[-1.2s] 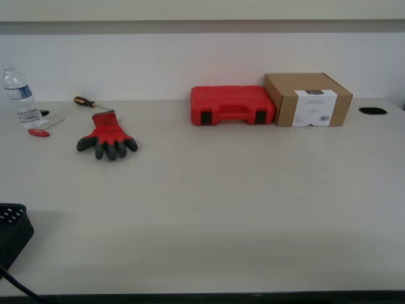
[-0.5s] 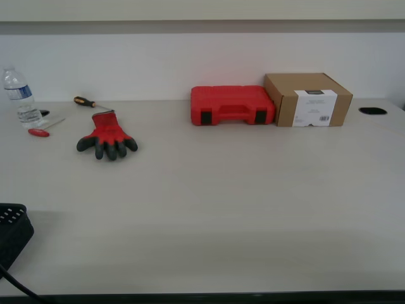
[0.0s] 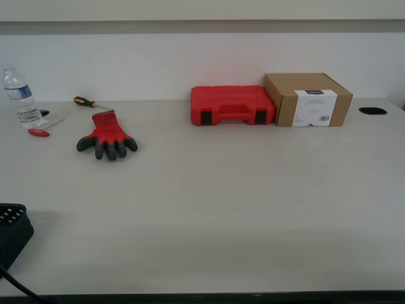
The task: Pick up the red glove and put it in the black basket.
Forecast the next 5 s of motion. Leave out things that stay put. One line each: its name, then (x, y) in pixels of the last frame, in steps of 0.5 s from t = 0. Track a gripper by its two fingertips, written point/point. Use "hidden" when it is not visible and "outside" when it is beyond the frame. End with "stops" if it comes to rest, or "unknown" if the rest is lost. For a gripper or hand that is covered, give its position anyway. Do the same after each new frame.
robot's left gripper: outside outside (75, 60)/(96, 57) (93, 79)/(118, 75) (115, 67)/(125, 65) (113, 91)/(121, 91) (88, 94)/(105, 93) (93, 149)/(118, 147) (107, 133)/(116, 132) (110, 134)/(110, 134) (93, 142)/(117, 140)

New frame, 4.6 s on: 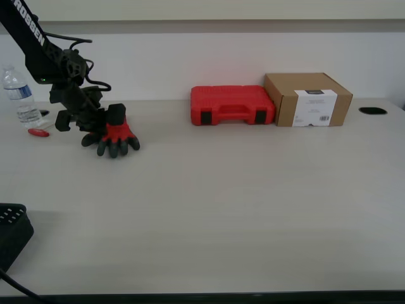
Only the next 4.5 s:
red and black work glove: (112, 134) (111, 134) (107, 132) (118, 106) (70, 120) (24, 136) hidden hidden hidden hidden
robot's left gripper: (110, 134)/(111, 134) (102, 156)/(118, 154) (114, 157)/(114, 157) (109, 116)/(109, 116) (73, 124)/(74, 124) (0, 138)/(1, 138) outside outside outside outside

